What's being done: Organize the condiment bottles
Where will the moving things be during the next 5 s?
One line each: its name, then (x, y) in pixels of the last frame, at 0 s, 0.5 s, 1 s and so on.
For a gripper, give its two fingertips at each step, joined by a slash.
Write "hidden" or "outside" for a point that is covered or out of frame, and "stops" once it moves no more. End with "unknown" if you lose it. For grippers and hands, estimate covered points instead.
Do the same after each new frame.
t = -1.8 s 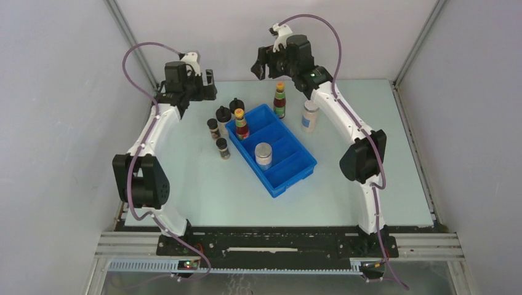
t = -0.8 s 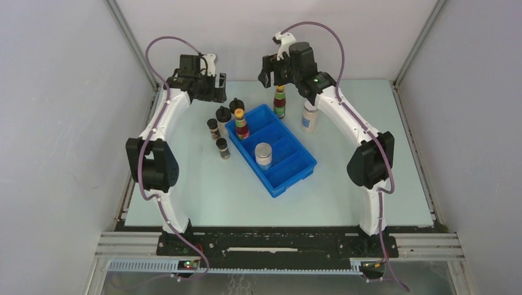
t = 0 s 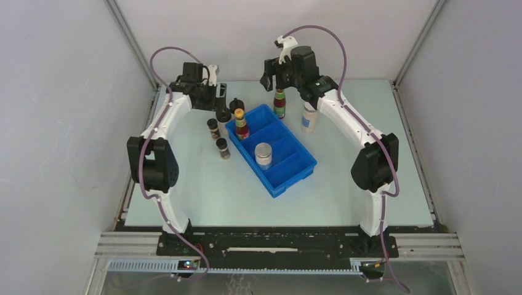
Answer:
black-capped white shaker bottle: (223, 120) (223, 120) (223, 120) (223, 120) (223, 120) (223, 120) (223, 120) (223, 120) (221, 117) (216, 109) (215, 98)
robot's left gripper: (208, 108)/(226, 110) (212, 114)/(230, 116) (215, 114)/(232, 117) (216, 113)/(233, 116) (217, 113)/(234, 116) (218, 113)/(234, 115) (218, 113)/(232, 116) (218, 113)/(232, 116) (217, 114)/(230, 116) (208, 101)/(222, 103) (204, 90)/(220, 92)

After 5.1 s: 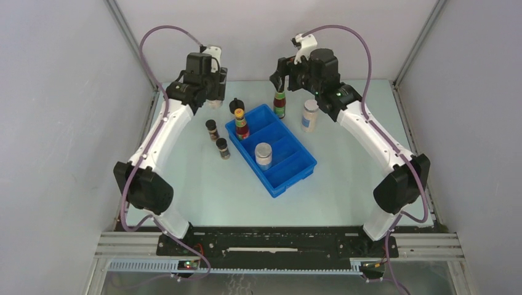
black-capped white shaker bottle: (214, 95) hidden hidden (239, 122) (247, 129) (253, 134) (254, 133) (254, 137) (254, 140) stops
robot's left gripper: (205, 88)/(221, 91) (213, 94)/(230, 98) (223, 100)/(240, 107) (233, 111)/(250, 118) (243, 118)/(259, 125) (249, 123)/(264, 130) (248, 122)/(263, 128) (248, 128)/(262, 133) (248, 131)/(263, 137) stops
robot's right gripper: (270, 78)/(287, 72) (277, 83)/(294, 78) (284, 85)/(302, 79) (289, 90)/(307, 85) (293, 89)/(312, 84) stops

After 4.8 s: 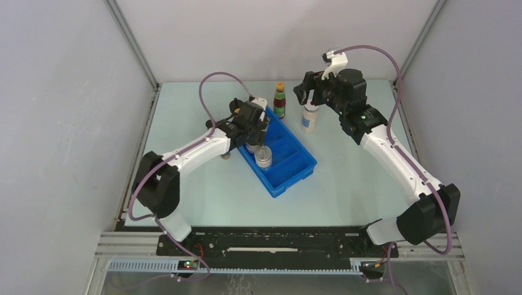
robot's left gripper: (247, 134)/(262, 138) (245, 133)/(261, 138) (241, 132)/(259, 137) (236, 122)/(255, 126) (217, 90)/(237, 90) (210, 80)/(225, 78) (216, 87)/(229, 84) (216, 94)/(230, 94) (221, 100)/(233, 103) (227, 101)/(237, 106) (228, 103)/(238, 108)
robot's right gripper: (296, 88)/(313, 84) (295, 88)/(313, 84) (295, 88)/(313, 84) (295, 87)/(312, 84) (294, 87)/(312, 83) (292, 84)/(309, 81) (287, 85)/(305, 81) (283, 80)/(300, 76) (282, 80)/(299, 76) (282, 78)/(299, 74) (279, 75)/(297, 71)

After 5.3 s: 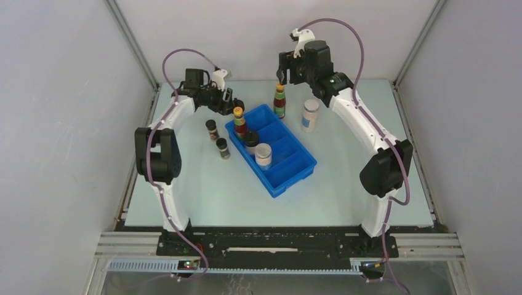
black-capped white shaker bottle: (237, 112) (237, 112) (237, 112) (237, 112) (237, 112) (237, 112) (237, 112) (236, 111) (234, 109) (230, 103) (227, 97)
robot's left gripper: (226, 105)/(236, 111) (224, 103)/(239, 111) (226, 99)/(239, 107) (229, 98)/(242, 106) (229, 105)/(242, 112) (231, 104)/(241, 110) (231, 104)/(241, 109) (232, 103)/(241, 108) (229, 102)/(239, 106) (225, 96)/(236, 100) (222, 88)/(233, 93)

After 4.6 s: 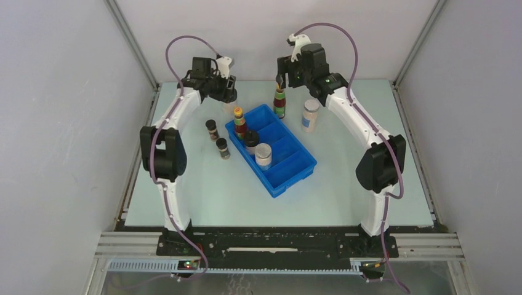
black-capped white shaker bottle: (229, 101) (226, 95) (225, 91) (227, 86) (236, 88) (249, 93) (259, 98) (267, 109) (271, 118) (275, 120) (277, 121)
robot's left gripper: (224, 93)/(235, 98) (221, 87)/(232, 91) (219, 82)/(231, 86) (219, 74)/(232, 79) (230, 77)/(243, 83) (244, 81)/(256, 87) (255, 85)/(266, 93) (263, 95)/(274, 103) (265, 107)/(276, 115) (270, 109)/(281, 116) (272, 109)/(282, 116)
robot's right gripper: (277, 79)/(294, 74) (278, 78)/(295, 73) (280, 76)/(297, 72) (282, 80)/(300, 76) (289, 84)/(306, 81) (297, 84)/(315, 81) (303, 87)/(320, 85) (309, 88)/(326, 87) (310, 90)/(327, 90) (314, 90)/(332, 90) (314, 89)/(332, 89)

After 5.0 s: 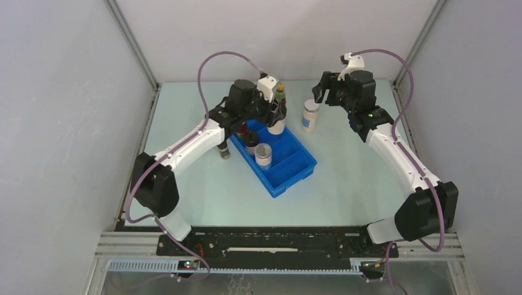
black-capped white shaker bottle: (277, 121) (278, 124) (276, 127) (275, 128) (274, 130) stops
robot's left gripper: (272, 109)/(283, 116) (273, 112)/(284, 119) (273, 116)/(283, 123) (271, 118)/(282, 125) (269, 123)/(279, 129) (269, 122)/(279, 129) (267, 123)/(278, 130) (265, 122)/(279, 131) (265, 116)/(280, 125) (258, 98)/(276, 106) (224, 88)/(247, 92)
robot's right gripper: (314, 89)/(332, 89) (314, 88)/(332, 87) (313, 89)/(330, 88) (312, 89)/(330, 89) (312, 90)/(329, 89) (310, 90)/(328, 90) (308, 91)/(326, 90) (308, 91)/(326, 90) (308, 91)/(326, 91) (304, 86)/(321, 84) (281, 90)/(297, 86)

